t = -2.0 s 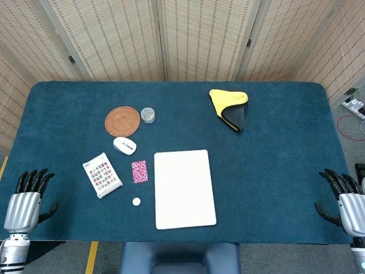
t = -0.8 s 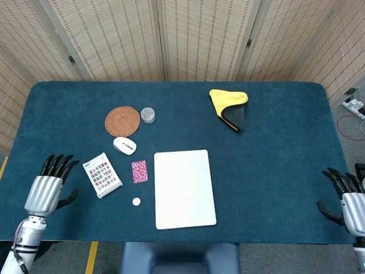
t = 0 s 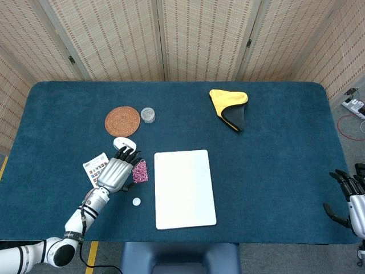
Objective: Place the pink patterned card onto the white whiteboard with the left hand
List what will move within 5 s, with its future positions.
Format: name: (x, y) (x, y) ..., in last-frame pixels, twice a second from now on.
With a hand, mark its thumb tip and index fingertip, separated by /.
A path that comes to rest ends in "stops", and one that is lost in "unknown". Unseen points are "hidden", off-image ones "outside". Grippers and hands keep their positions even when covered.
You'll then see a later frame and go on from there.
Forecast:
pink patterned card: (140, 172) (140, 172) (140, 172) (140, 172) (141, 171) (142, 171) (142, 171) (141, 170) (142, 172) (146, 172) (170, 175)
left robot hand: (134, 184)/(142, 159) (137, 187)/(147, 162) (136, 185)/(144, 161) (136, 182)/(143, 160) (137, 181)/(145, 159) (140, 180)/(147, 159) (141, 180)/(147, 158) (141, 179)/(147, 159) (141, 180)/(147, 161) (142, 183)/(150, 161) (165, 186)/(175, 164)
right robot hand: (324, 204)/(330, 173) (326, 204)/(332, 174) (327, 205)/(333, 174) (327, 205)/(333, 174) (328, 205)/(334, 175) (329, 206)/(335, 175) (329, 206)/(335, 175) (330, 206)/(336, 175) (330, 206)/(336, 175) (329, 206)/(335, 175) (332, 207)/(339, 176)

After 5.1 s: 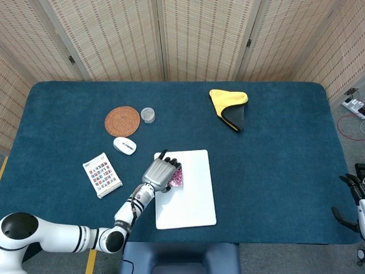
white round magnet: (136, 201) (136, 201) (136, 201) (136, 201) (136, 201) (136, 201) (136, 202) (138, 200) (152, 189) (176, 182) (183, 178)
left robot hand: (170, 187)/(181, 165) (169, 187)/(181, 165) (162, 188)/(175, 164) (137, 200)/(151, 180) (135, 205)/(146, 191) (135, 205)/(144, 192) (134, 205)/(142, 192) (136, 203)/(144, 190) (149, 193)/(158, 180) (174, 186)/(182, 173) (181, 182)/(188, 170)
right robot hand: (332, 207)/(339, 176) (333, 207)/(340, 176) (331, 206)/(338, 175) (326, 205)/(332, 175) (327, 206)/(332, 175) (326, 206)/(332, 175) (325, 205)/(331, 175) (325, 205)/(330, 175) (325, 205)/(331, 174) (330, 205)/(336, 174) (332, 205)/(339, 175)

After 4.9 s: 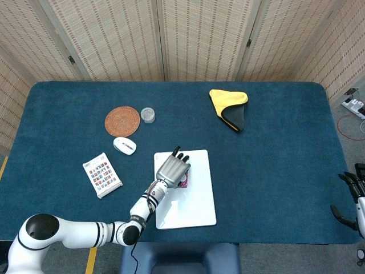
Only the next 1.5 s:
left robot hand: (180, 183)/(188, 171) (181, 182)/(190, 165) (170, 175)/(179, 150) (156, 164)/(162, 138)

